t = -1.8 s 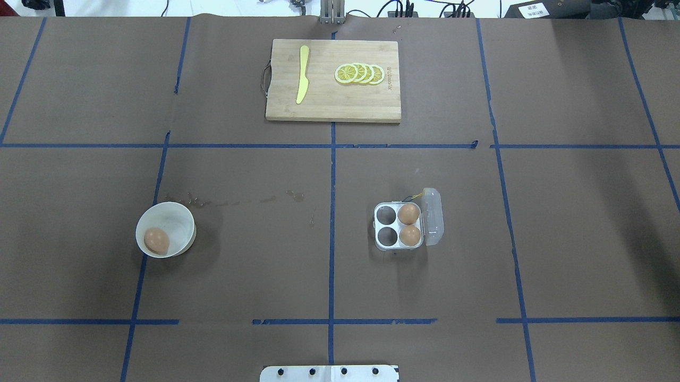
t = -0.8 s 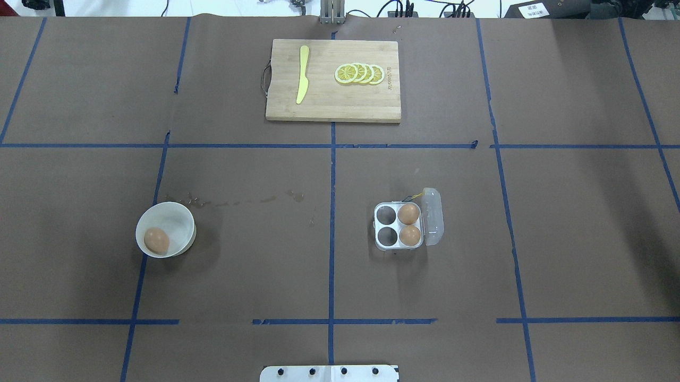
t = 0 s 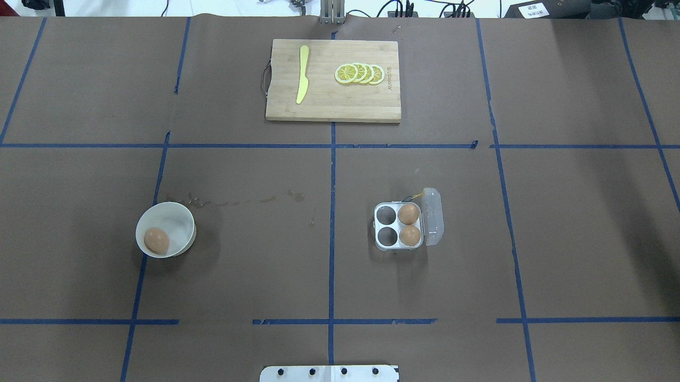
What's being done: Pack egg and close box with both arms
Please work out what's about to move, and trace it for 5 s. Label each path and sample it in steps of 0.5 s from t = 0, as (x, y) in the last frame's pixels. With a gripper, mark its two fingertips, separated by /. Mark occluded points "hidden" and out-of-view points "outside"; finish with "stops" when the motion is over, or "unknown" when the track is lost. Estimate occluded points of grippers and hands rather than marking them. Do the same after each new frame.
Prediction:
robot's left gripper: outside (8, 150)/(50, 149) (79, 185)/(123, 174) (116, 220)/(157, 207) (141, 231)/(179, 219) (144, 231)/(181, 220) (144, 233)/(180, 223) (144, 236)/(179, 226) stops
robot's right gripper: outside outside (677, 147)/outside (675, 149)/outside (673, 151)/outside stops

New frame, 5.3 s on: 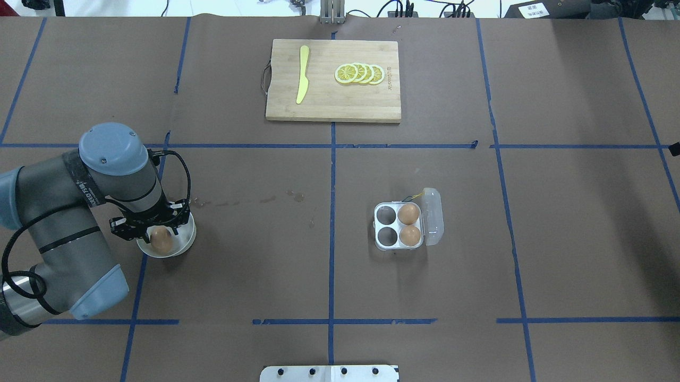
brown egg: (161, 240) (162, 239) (170, 228) (218, 215) (288, 206) (340, 209) (367, 217) (376, 222) (381, 226) (386, 231) (388, 234)
robot's left gripper: (146, 239)/(176, 230) (151, 238)/(172, 232) (154, 229)/(175, 223) (198, 208)/(219, 202) (271, 198)/(292, 192) (333, 204)/(353, 199) (358, 216)/(378, 211) (367, 219)/(386, 214) (371, 223)/(391, 219) (375, 226)/(394, 223) (377, 229)/(397, 226)

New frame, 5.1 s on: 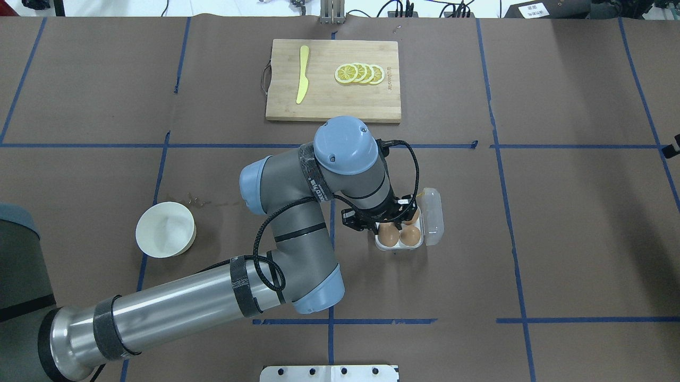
robot's left gripper: (377, 229)/(397, 226) (375, 227)/(401, 222) (369, 224)/(407, 217) (357, 215)/(389, 208) (286, 192)/(318, 189) (189, 147)/(219, 148) (84, 116)/(115, 124) (55, 112)/(87, 122) stops
robot's right gripper: (663, 155)/outside (663, 155)/outside (663, 155)/outside (662, 154)/outside (638, 150)/(671, 149) (585, 161)/(591, 161) (509, 173)/(509, 173) (464, 186)/(464, 186) (448, 200)/(448, 200) (412, 205)/(412, 205) (473, 185)/(473, 185)

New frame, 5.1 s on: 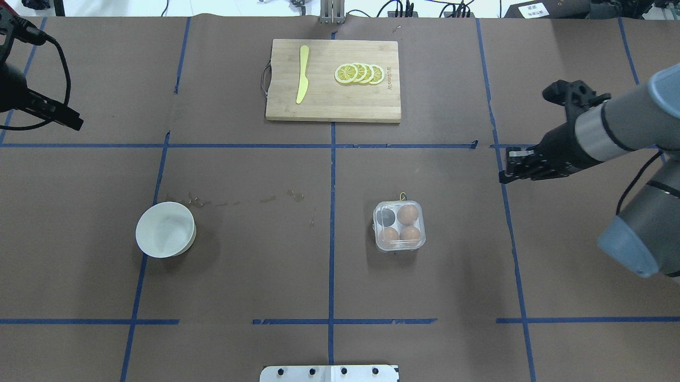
robot's left gripper: (46, 112)/(78, 124) outside/(29, 123) outside outside outside outside outside outside outside stops
robot's right gripper: (497, 179)/(497, 179) (594, 166)/(594, 166) (665, 153)/(665, 153) outside outside outside stops

